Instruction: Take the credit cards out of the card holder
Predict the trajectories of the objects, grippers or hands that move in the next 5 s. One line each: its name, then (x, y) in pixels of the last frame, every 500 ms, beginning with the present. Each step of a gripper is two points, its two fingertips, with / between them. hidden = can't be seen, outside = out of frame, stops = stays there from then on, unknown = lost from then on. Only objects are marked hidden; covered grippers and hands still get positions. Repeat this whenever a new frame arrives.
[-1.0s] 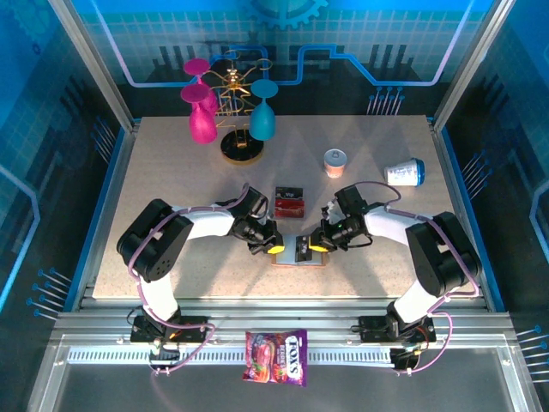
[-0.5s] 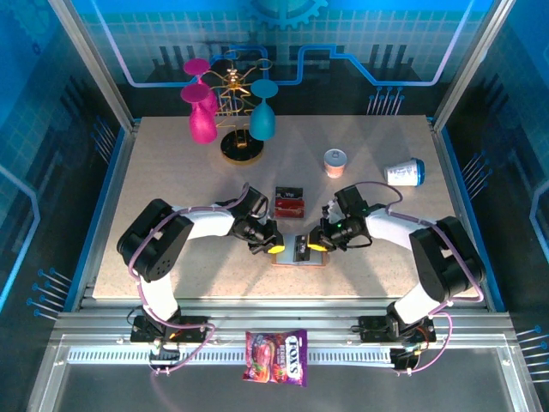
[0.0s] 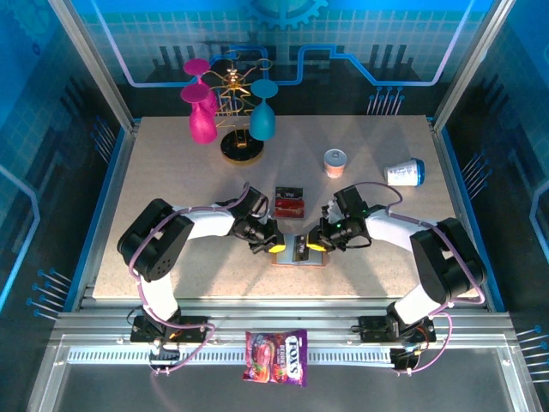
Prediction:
black credit card: (301, 248) (303, 247) (305, 247) (308, 238) (311, 227) (306, 216) (294, 191) (294, 187) (293, 189) (292, 191) (290, 193)
robot's left gripper: (283, 248)/(284, 248) (283, 248)/(284, 248) (283, 248)/(284, 248) (282, 246)/(284, 245) (273, 236)/(277, 233) (260, 238)/(264, 235) (253, 237)/(256, 234) (250, 237)/(254, 234) (249, 238)/(252, 235) (249, 239)/(252, 235) (243, 235)/(250, 229)
robot's right gripper: (307, 244)/(310, 246) (305, 246)/(308, 248) (309, 247)/(310, 248) (314, 234)/(314, 234) (318, 227)/(318, 226) (309, 215)/(309, 215) (294, 194)/(294, 194) (294, 187)/(294, 186) (294, 190)/(294, 189) (293, 188)/(293, 183) (300, 186)/(303, 174)

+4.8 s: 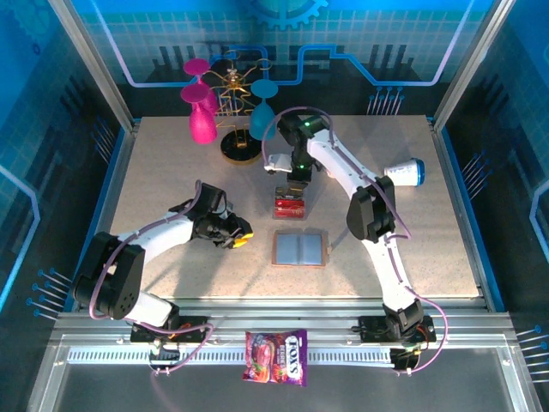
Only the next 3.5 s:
robot's left gripper: (246, 240)/(252, 235) (231, 230)/(249, 219) (204, 218)/(231, 208) (174, 207)/(203, 198) (163, 203)/(192, 196) (174, 192)/(202, 189) (178, 194)/(206, 193) (178, 194)/(206, 193)
robot's right gripper: (296, 187)/(296, 180) (308, 198)/(317, 171) (322, 206)/(341, 183) (343, 207)/(369, 196) (355, 192)/(384, 188) stops

